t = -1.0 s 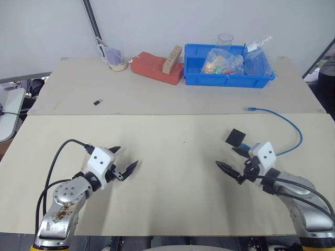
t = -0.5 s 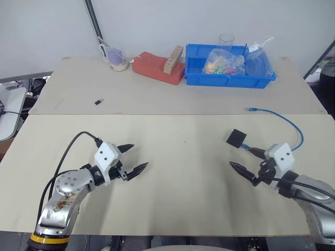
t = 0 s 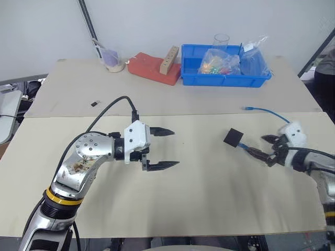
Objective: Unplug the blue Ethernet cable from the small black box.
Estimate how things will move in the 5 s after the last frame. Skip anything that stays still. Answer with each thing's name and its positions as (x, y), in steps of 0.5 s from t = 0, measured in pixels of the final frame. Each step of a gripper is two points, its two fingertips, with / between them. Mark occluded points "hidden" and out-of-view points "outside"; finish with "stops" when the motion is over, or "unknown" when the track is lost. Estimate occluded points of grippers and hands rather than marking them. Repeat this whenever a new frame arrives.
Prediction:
small black box: (235, 138) (227, 130) (217, 121) (195, 117) (182, 119) (183, 123) (184, 130) (184, 131) (184, 132) (184, 135) (182, 135)
blue Ethernet cable: (277, 133) (272, 128) (265, 122) (246, 118) (238, 118) (239, 121) (241, 129) (241, 130) (241, 131) (244, 134) (248, 134)
left gripper: (175, 133)/(180, 162) (172, 129)/(177, 152) (167, 123)/(176, 139) (173, 116)/(181, 125) (181, 115)/(185, 122) (181, 119)/(185, 126) (184, 127)/(186, 134) (184, 127)/(186, 134) (184, 128)/(186, 135) (184, 131)/(185, 139) (182, 131)/(184, 139)
right gripper: (244, 149)/(261, 137) (232, 142)/(241, 133) (224, 129)/(228, 124) (204, 123)/(205, 118) (191, 128)/(192, 118) (191, 137)/(192, 120) (194, 143)/(195, 130) (191, 140)/(194, 132) (191, 142)/(193, 133) (195, 141)/(195, 139) (201, 143)/(201, 140)

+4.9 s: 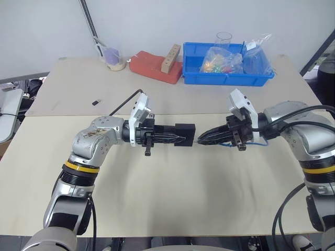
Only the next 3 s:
small black box: (185, 135) (173, 138) (167, 139) (151, 131) (140, 125) (138, 126) (136, 127)
blue Ethernet cable: (245, 134) (257, 131) (257, 134) (259, 136) (260, 136) (259, 136) (258, 134)
left gripper: (184, 131)/(186, 139) (174, 134)/(175, 141) (168, 136)/(170, 142) (152, 129)/(155, 134) (142, 123)/(146, 128) (134, 126)/(143, 135) (122, 133)/(136, 147)
right gripper: (197, 142)/(197, 139) (216, 148)/(217, 145) (216, 156)/(221, 139) (206, 150)/(215, 130) (198, 146)/(210, 125) (200, 145)/(212, 125) (211, 146)/(221, 125)

